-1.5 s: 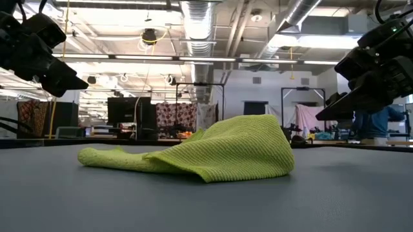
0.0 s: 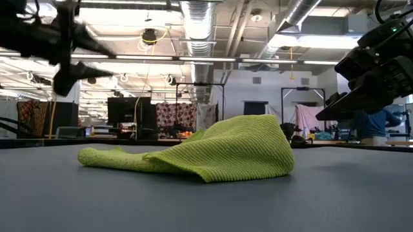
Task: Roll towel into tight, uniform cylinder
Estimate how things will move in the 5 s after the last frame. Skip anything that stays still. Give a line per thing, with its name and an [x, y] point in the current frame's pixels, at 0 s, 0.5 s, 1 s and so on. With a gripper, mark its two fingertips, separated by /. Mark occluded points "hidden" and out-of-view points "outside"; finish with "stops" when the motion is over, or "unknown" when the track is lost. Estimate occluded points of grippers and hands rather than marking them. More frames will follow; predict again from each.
lime green towel: [212, 152] [212, 152] [212, 152] [201, 143] [188, 131] [176, 119] [161, 121] [179, 92] [188, 88] [180, 114] [172, 140]
robot's left gripper: [123, 71]/[125, 55] [185, 66]/[187, 56] [217, 115]/[224, 111] [208, 130]/[216, 127] [210, 120]/[210, 120] [182, 45]/[182, 45] [177, 52]/[177, 52] [191, 20]/[191, 20] outside outside [162, 88]/[162, 88]
robot's right gripper: [331, 111]/[318, 119] [309, 56]/[301, 77] [299, 45]/[292, 65] [307, 44]/[296, 65] [286, 69]/[280, 87] [263, 96]/[252, 107] [232, 119]/[227, 120] [231, 104]/[231, 104] [270, 18]/[270, 18] [252, 50]/[252, 51] [247, 128]/[247, 132]

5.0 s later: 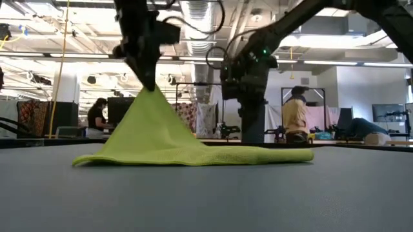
lime green towel: [172, 140] [170, 143] [172, 143] [181, 137] [195, 125] [253, 67] [265, 67] [238, 115] [232, 140] [232, 141] [227, 138]
robot's left gripper: [162, 88]/[162, 88] [161, 99]/[161, 99] [161, 99]/[161, 99] [161, 97]/[161, 97] [157, 80]/[157, 80] outside [182, 33]/[182, 33] [169, 83]/[169, 83] [166, 124]/[166, 124] [156, 120]/[156, 120] [171, 98]/[171, 98]
robot's right gripper: [247, 128]/[247, 132] [239, 142]/[240, 144] [244, 152]/[244, 151] [247, 127]/[247, 127] [245, 88]/[245, 88] outside [281, 53]/[280, 53] [294, 101]/[294, 101] [330, 129]/[329, 129] [317, 122]/[317, 123] [277, 113]/[277, 113]

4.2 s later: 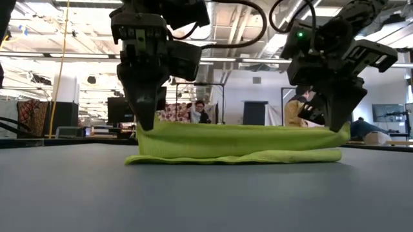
lime green towel: [236, 143] [229, 140] [226, 137] [232, 144] [233, 145] [228, 151] [225, 153] [225, 153] [224, 153] [225, 151] [227, 148]
robot's left gripper: [163, 123]/[163, 123] [163, 103]/[163, 103] [170, 96]/[170, 96] [168, 122]/[168, 122] [161, 126]/[161, 126] [155, 131]/[155, 131] [143, 133]/[143, 131] [160, 97]/[165, 93] [166, 134]/[172, 129] [153, 154]/[158, 151] [173, 120]/[173, 120]
robot's right gripper: [333, 128]/[332, 128] [311, 121]/[311, 121] [283, 109]/[283, 109] [317, 128]/[316, 128] [321, 130]/[320, 131] [328, 115]/[319, 127] [288, 120]/[283, 127] [291, 143]/[285, 149] [287, 150]/[281, 155] [286, 151]/[282, 155] [287, 142]/[286, 142]

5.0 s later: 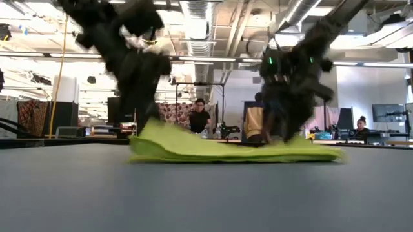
lime green towel: [227, 148] [206, 87] [226, 155] [210, 155] [200, 155] [200, 155] [199, 155] [198, 155] [195, 155] [197, 155] [202, 155]
robot's left gripper: [173, 120]/[173, 120] [177, 46]/[177, 46] [167, 160]/[167, 160] [142, 166]/[142, 166] [127, 88]/[125, 78] [242, 99]/[251, 93] [292, 123]/[302, 121] [291, 126]/[300, 123] [289, 146]/[289, 146] [280, 135]/[280, 135] [286, 134]/[286, 134]
robot's right gripper: [287, 142]/[286, 142] [269, 89]/[269, 89] [314, 139]/[309, 138] [300, 117]/[290, 122] [281, 133]/[274, 135] [280, 137]/[277, 138] [285, 155]/[282, 155] [279, 154]/[276, 154] [275, 153]/[275, 153] [274, 152]/[274, 152] [279, 156]/[279, 156]

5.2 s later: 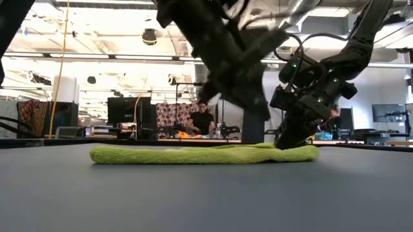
lime green towel: [205, 155] [221, 152] [231, 150] [231, 150] [231, 150] [236, 150] [263, 152] [290, 155] [302, 156] [308, 157] [291, 156]
robot's left gripper: [273, 114]/[273, 114] [258, 149]/[258, 149] [261, 102]/[261, 102] [177, 139]/[177, 139] [163, 152]/[163, 152] [151, 167]/[151, 167] [147, 175]/[147, 175] [145, 171]/[145, 171] [192, 137]/[192, 137] [237, 149]/[237, 149] [224, 134]/[224, 134]
robot's right gripper: [281, 155]/[281, 155] [300, 154]/[300, 154] [306, 142]/[304, 144] [318, 115]/[312, 121] [289, 129]/[287, 134] [270, 130]/[269, 133] [330, 118]/[330, 119] outside/[402, 147] outside [379, 134]/[372, 139] [383, 127]/[378, 130]

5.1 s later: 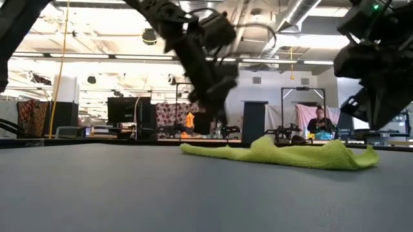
lime green towel: [287, 155] [287, 155] [287, 155] [287, 155] [287, 155] [276, 153] [268, 151] [268, 151] [268, 151] [267, 151] [268, 144]
robot's left gripper: [232, 119]/[232, 119] [262, 104]/[262, 104] [220, 144]/[220, 144] [209, 120]/[209, 120] [196, 134]/[196, 134] [192, 134]/[192, 134] [230, 100]/[230, 100] [257, 83]/[260, 76] [262, 124]/[274, 120] [264, 140]/[277, 137] [267, 126]/[267, 126]
robot's right gripper: [378, 122]/[373, 125] [309, 98]/[309, 102] [314, 112]/[313, 115] [260, 104]/[259, 105] [218, 134]/[218, 134] [237, 142]/[237, 143] [254, 103]/[254, 103] [265, 114]/[265, 114] [281, 114]/[281, 115] [295, 122]/[294, 122] [292, 123]/[291, 123]

